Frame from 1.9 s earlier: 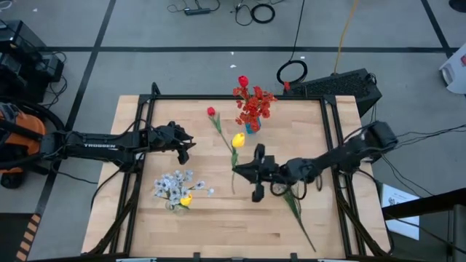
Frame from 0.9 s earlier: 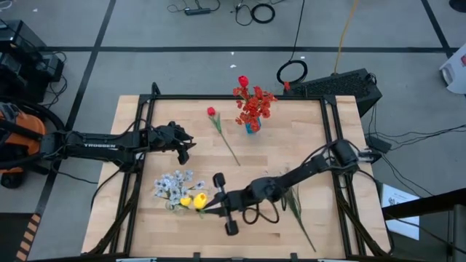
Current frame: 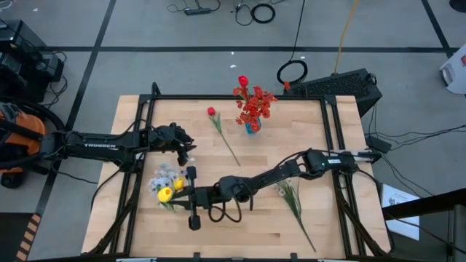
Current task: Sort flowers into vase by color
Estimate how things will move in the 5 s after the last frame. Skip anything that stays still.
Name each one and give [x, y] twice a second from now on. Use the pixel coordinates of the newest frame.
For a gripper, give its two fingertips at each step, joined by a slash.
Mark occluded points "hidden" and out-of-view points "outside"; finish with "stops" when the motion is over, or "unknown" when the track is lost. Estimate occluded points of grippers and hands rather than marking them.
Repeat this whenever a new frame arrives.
yellow tulip: [167, 199] [162, 198] [164, 196] [164, 205] [157, 220] stops
robot's left gripper: [194, 141]/[196, 146] [194, 141]/[196, 147] [194, 142]/[196, 147] [194, 142]/[196, 147] [193, 143]/[195, 148] [193, 143]/[195, 148] [195, 133]/[199, 137] [209, 126]/[214, 128] [215, 128]/[221, 129] [214, 127]/[220, 127] [213, 128]/[214, 128]
robot's right gripper: [164, 201]/[164, 200] [165, 199]/[164, 198] [168, 202]/[168, 197] [185, 197]/[184, 190] [221, 188]/[221, 183] [249, 173]/[250, 169] [278, 146]/[281, 144] [282, 152]/[284, 151] stops

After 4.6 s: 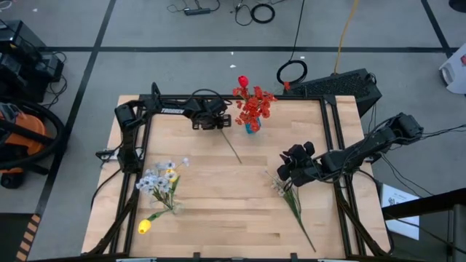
red tulip: [222, 130] [220, 132] [217, 134] [212, 133] [217, 135] [218, 136] [218, 135] [223, 118] [226, 100] [226, 91] [229, 89]
robot's left gripper: [214, 127]/[220, 127] [213, 128]/[214, 128] [214, 130]/[214, 130] [213, 127]/[215, 128] [212, 125]/[217, 127] [219, 131]/[223, 135] [220, 132]/[220, 133] [222, 119]/[222, 119] [227, 102]/[227, 102] [225, 94]/[225, 94] [236, 92]/[236, 93]

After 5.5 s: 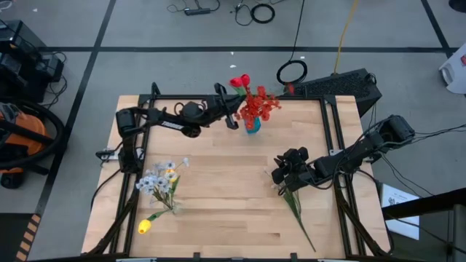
red tulip: [240, 90] [245, 95] [250, 100] [246, 100] [242, 100] stops
robot's left gripper: [245, 94]/[245, 95] [251, 103]/[252, 103] [254, 109]/[254, 109] [252, 107]/[254, 112] [244, 111]/[246, 117] [226, 115]/[228, 121] [205, 130]/[205, 132] [197, 149]/[197, 149] [194, 151]/[194, 151] [188, 157]/[188, 157] [186, 159]/[186, 159]
robot's right gripper: [274, 159]/[277, 157] [274, 159]/[277, 157] [274, 159]/[277, 157] [274, 159]/[277, 157] [274, 159]/[277, 157] [274, 160]/[276, 158] [272, 165]/[273, 163] [269, 165]/[269, 164] [269, 168]/[270, 168] [276, 165]/[277, 165] [292, 181]/[292, 181]

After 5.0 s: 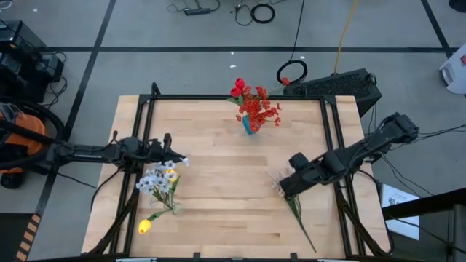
white flower bunch: [291, 199] [291, 199] [291, 199] [291, 199] [292, 199] [289, 200] [258, 187] [232, 174] [219, 177] [204, 190] [183, 191]
robot's right gripper: [292, 181]/[292, 181] [299, 194]/[299, 194] [302, 208]/[305, 207] [300, 209]/[306, 206] [295, 208]/[303, 204] [293, 210]/[298, 207] [261, 193]/[261, 192] [224, 176]/[224, 176] [217, 174]/[217, 174] [192, 191]/[192, 191] [166, 199]/[166, 199]

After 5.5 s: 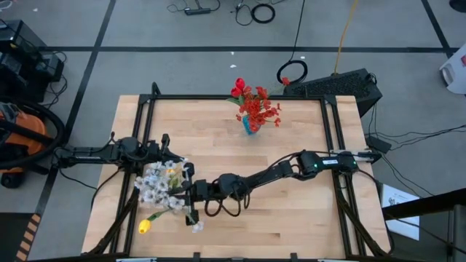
white flower bunch: [163, 193] [158, 197] [156, 203] [159, 210] [167, 212] [170, 215] stops
robot's right gripper: [162, 194]/[162, 194] [161, 198]/[161, 198] [162, 203]/[162, 200] [164, 210]/[163, 201] [170, 211]/[169, 200] [175, 211]/[174, 200] [189, 207]/[188, 197] [218, 187]/[218, 186] [262, 163]/[262, 163] [276, 156]/[276, 156] [283, 149]/[283, 149]

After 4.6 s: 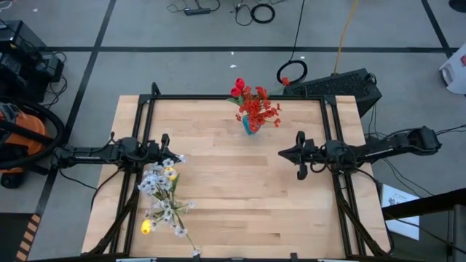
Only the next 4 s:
robot's right gripper: [277, 154]/[277, 154] [285, 150]/[285, 150] [288, 156]/[288, 156] stops

